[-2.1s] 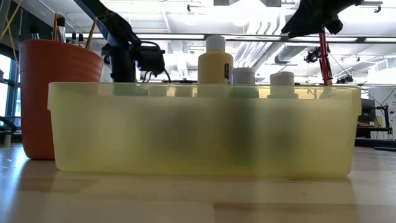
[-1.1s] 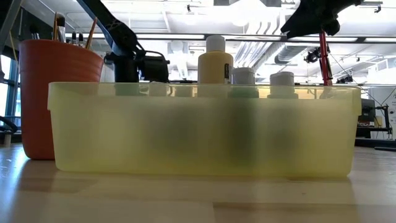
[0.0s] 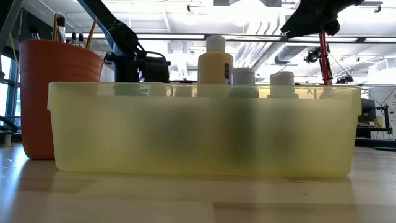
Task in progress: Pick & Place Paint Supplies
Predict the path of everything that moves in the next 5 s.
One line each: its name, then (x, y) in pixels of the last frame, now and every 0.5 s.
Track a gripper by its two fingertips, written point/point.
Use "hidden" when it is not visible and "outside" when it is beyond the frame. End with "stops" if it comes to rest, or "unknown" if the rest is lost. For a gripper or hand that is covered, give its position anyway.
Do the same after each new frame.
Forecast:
wooden-handled paintbrush: hidden hidden hidden (111, 48) hidden hidden hidden hidden (96, 17) (100, 39) (97, 59)
robot's left gripper: (128, 143)/(129, 143) (134, 132)/(134, 132) (137, 90)/(137, 90) (123, 13)/(123, 13) outside outside outside outside outside (122, 22)/(122, 22) (125, 24)/(120, 20)
robot's right gripper: (282, 31)/(287, 36) (282, 31)/(287, 36) (282, 30)/(287, 36) (282, 30)/(287, 36) (277, 21)/(282, 29) (268, 23)/(275, 31) (261, 31)/(268, 39) (260, 27)/(267, 36) stops

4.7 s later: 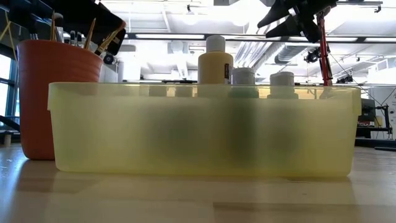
wooden-handled paintbrush: (102, 48) (96, 60) stops
robot's left gripper: (123, 23)/(121, 22) (131, 23)/(121, 13) outside outside outside outside (150, 7)/outside (176, 58)/(186, 50) (172, 95)/(183, 89) (162, 124)/(175, 121) (164, 141)/(177, 139)
robot's right gripper: (259, 27)/(265, 35) (257, 25)/(263, 35) (255, 18)/(260, 29) outside/(254, 6) outside/(258, 2) outside outside outside outside outside/(299, 4) outside/(299, 7)

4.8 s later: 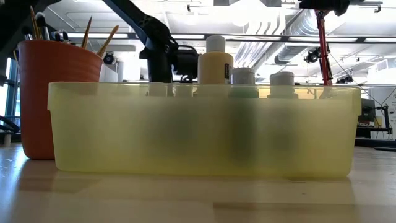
gray paintbrush with black bristles: hidden hidden hidden hidden hidden hidden hidden hidden hidden (171, 41) (129, 16)
robot's left gripper: (159, 136)/(173, 134) (166, 140)/(178, 138) (163, 142)/(176, 140) (163, 146)/(176, 144) (167, 145)/(171, 145) (166, 143)/(170, 142) (167, 142)/(168, 142) (181, 132)/(181, 132) (184, 104)/(184, 104) (190, 47)/(190, 47) outside
robot's right gripper: outside/(299, 6) outside/(299, 6) (298, 0)/(299, 7) (298, 0)/(299, 7) (298, 1)/(299, 8) (299, 1)/(299, 8) (299, 1)/(299, 8) (299, 1)/(299, 8) (299, 2)/(299, 8) (298, 1)/(299, 8) (299, 7)/(304, 13)

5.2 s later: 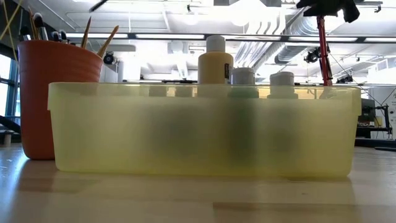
gray paintbrush with black bristles: (105, 1) (103, 16) (102, 30) (100, 35) hidden hidden hidden hidden hidden hidden hidden
robot's left gripper: outside outside outside (119, 13)/(118, 13) (123, 15)/(117, 5) outside outside outside outside outside outside
robot's right gripper: (298, 6)/(303, 13) (291, 6)/(296, 14) (290, 4)/(294, 13) (290, 4)/(294, 13) (290, 5)/(294, 14) (290, 5)/(294, 14) (289, 3)/(292, 13) (284, 8)/(288, 18) (281, 11)/(285, 20) (280, 6)/(283, 15) outside/(282, 9)

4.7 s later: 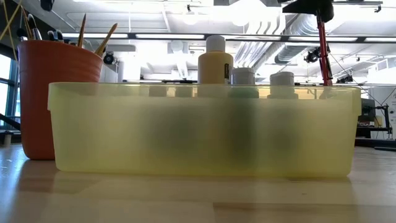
robot's left gripper: outside outside (145, 19)/(145, 19) (122, 49)/(122, 49) (119, 78)/(120, 77) (113, 82)/(121, 80) (111, 97)/(119, 95) (109, 101)/(116, 99) (116, 100)/(123, 98) (112, 101)/(123, 98) (110, 101)/(121, 99)

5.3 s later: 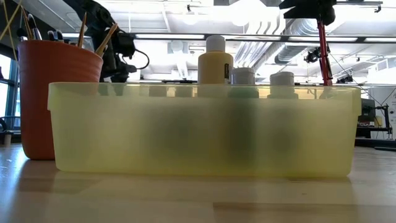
blue paintbrush: hidden hidden hidden hidden hidden hidden hidden hidden (123, 81) (139, 37) hidden
robot's left gripper: (109, 101)/(120, 99) (110, 110)/(121, 108) (109, 110)/(121, 109) (108, 118)/(119, 117) (108, 118)/(119, 117) (109, 117)/(118, 117) (110, 117)/(118, 117) (110, 113)/(116, 113) (120, 74)/(125, 72) (140, 22)/(144, 17) outside

